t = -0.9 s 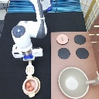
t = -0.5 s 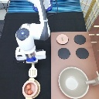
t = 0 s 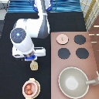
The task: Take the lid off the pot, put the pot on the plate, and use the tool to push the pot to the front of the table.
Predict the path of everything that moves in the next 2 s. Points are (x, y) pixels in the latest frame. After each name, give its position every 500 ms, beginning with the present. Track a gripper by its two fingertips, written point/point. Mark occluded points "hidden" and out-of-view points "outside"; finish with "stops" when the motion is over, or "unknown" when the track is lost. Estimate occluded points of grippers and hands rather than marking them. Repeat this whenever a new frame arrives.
cream slotted spatula: (33, 62) (33, 56) (34, 54) (35, 51) (36, 49)
gripper: (31, 57)/(34, 57) (31, 51)/(33, 50) (32, 47)/(35, 47) (34, 45)/(36, 44) (33, 43)/(38, 43)

